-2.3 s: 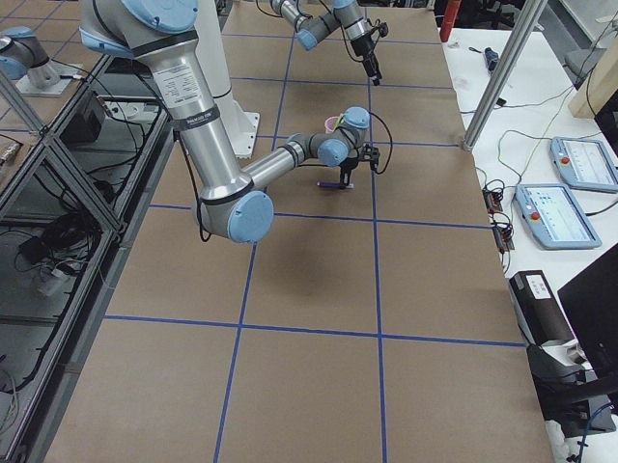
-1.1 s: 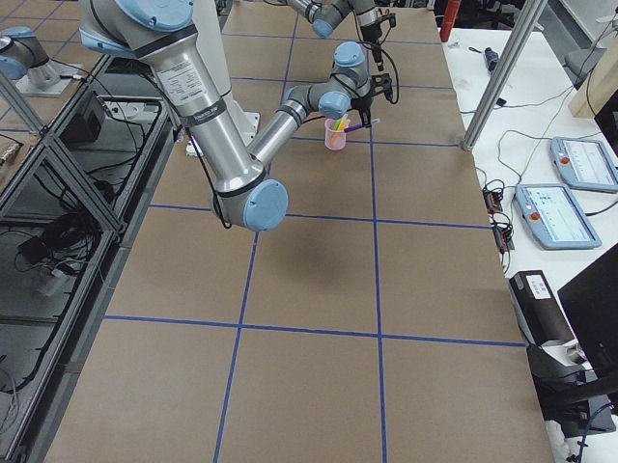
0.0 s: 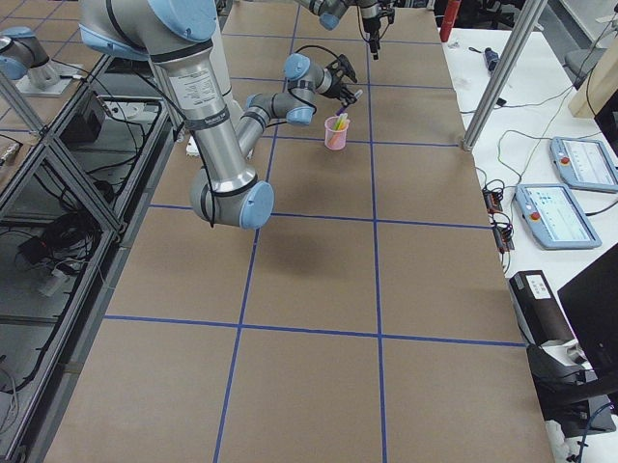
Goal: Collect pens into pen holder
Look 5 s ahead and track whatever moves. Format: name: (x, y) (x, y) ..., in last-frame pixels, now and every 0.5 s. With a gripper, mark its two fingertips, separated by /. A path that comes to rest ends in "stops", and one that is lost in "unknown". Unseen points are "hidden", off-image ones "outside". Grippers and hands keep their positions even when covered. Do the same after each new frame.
purple pen: (349, 103) (346, 109) (343, 115) (341, 122) (340, 128) stops
robot's left gripper: (378, 52)/(376, 62) (377, 54)/(375, 63) (377, 55)/(375, 64) (377, 55)/(375, 64) (382, 42)/(380, 52) (388, 13)/(382, 24) outside/(372, 5) outside/(359, 9) outside/(352, 8) outside outside
robot's right gripper: (354, 98)/(356, 101) (348, 105)/(350, 108) (347, 110)/(349, 114) (346, 105)/(352, 115) (344, 96)/(353, 113) (361, 121)/(368, 139) (367, 184)/(378, 204) (366, 244)/(372, 270) (361, 284)/(365, 317) (352, 305)/(355, 340) (351, 299)/(352, 335)

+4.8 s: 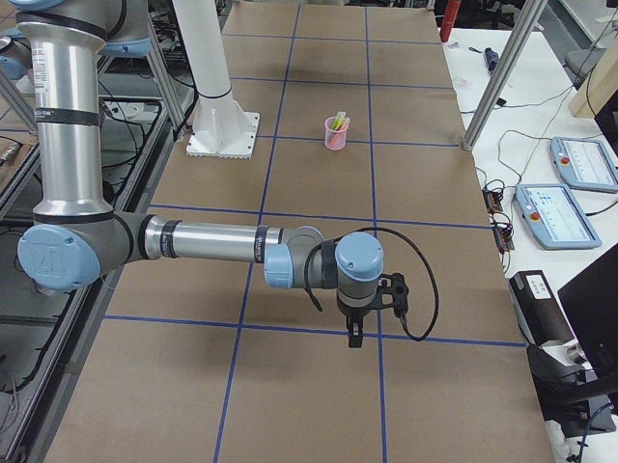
robot's right gripper: (352, 303)/(354, 339) (349, 293)/(349, 328) (351, 283)/(350, 318) (345, 285)/(343, 320) (341, 288)/(338, 323) (341, 287)/(338, 322) (342, 287)/(339, 322) (343, 287)/(340, 322) (340, 289)/(336, 323) (337, 294)/(333, 328) (336, 294)/(333, 329)

